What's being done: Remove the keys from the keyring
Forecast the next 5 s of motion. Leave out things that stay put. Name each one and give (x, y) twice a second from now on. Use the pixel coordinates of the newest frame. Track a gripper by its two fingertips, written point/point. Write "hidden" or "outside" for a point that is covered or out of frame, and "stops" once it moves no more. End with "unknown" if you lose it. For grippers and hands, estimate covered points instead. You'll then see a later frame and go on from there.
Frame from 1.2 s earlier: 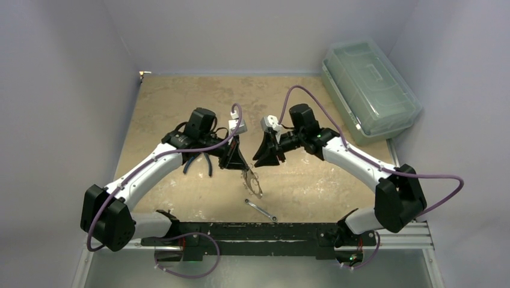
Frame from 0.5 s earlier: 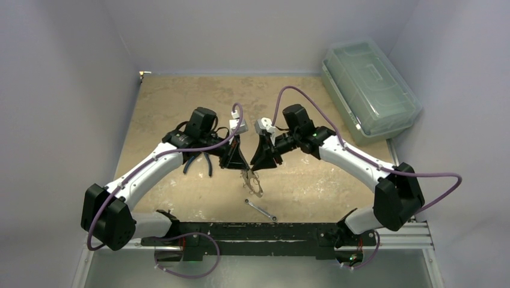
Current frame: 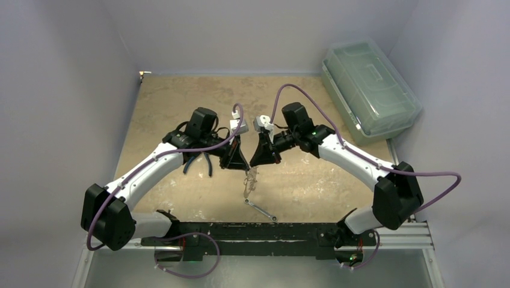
large flat metal keyring: (250, 182) (249, 177) (250, 177) (250, 179) (250, 182) (250, 182) (251, 183) (249, 178) (252, 177) (250, 175) (258, 160)
key with black tag: (246, 171) (246, 168) (245, 167) (246, 169) (246, 172) (246, 173) (246, 173) (245, 168) (243, 169) (239, 198) (235, 203)
robot's left gripper: (250, 168)/(250, 168) (249, 162)/(250, 163) (250, 162)/(250, 162) (250, 165)/(250, 165) (250, 167)/(250, 167) (250, 168)/(250, 168) (250, 168)/(250, 168) (248, 162)/(249, 163) (248, 160)/(249, 161) (249, 158)/(249, 158) (244, 153)/(246, 158)
robot's right gripper: (249, 165)/(249, 165) (248, 161)/(248, 161) (249, 159)/(249, 159) (252, 161)/(251, 157) (252, 166)/(251, 162) (250, 165)/(249, 161) (249, 165)/(249, 165) (247, 161)/(247, 161) (249, 158)/(249, 158) (251, 158)/(251, 158) (263, 147)/(263, 147)

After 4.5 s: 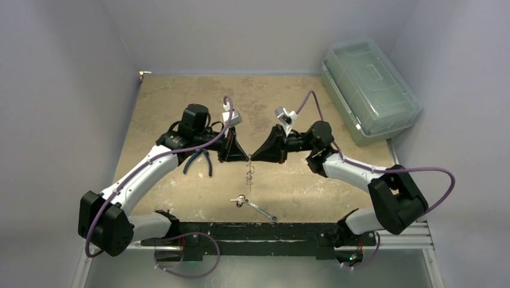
large flat metal keyring: (249, 175) (259, 158) (272, 163) (275, 166) (277, 169) (278, 171) (278, 173) stops
key with black tag: (239, 200) (235, 204) (235, 204) (235, 204) (235, 204) (235, 202) (236, 195) (242, 172) stops
robot's left gripper: (249, 158)/(249, 158) (243, 152)/(246, 158) (236, 155)/(241, 166) (228, 179)/(228, 194) (237, 191)/(236, 199) (239, 198)/(239, 202) (239, 185)/(239, 185) (245, 166)/(245, 166) (236, 149)/(244, 163) (188, 115)/(206, 123) (183, 135)/(202, 140)
robot's right gripper: (251, 158)/(251, 158) (264, 147)/(264, 147) (275, 143)/(275, 143) (278, 145)/(278, 145) (278, 145)/(278, 145) (277, 147)/(277, 147) (277, 150)/(277, 150) (274, 151)/(279, 149) (277, 139)/(289, 129) (307, 132)/(325, 122) (307, 139)/(325, 133)

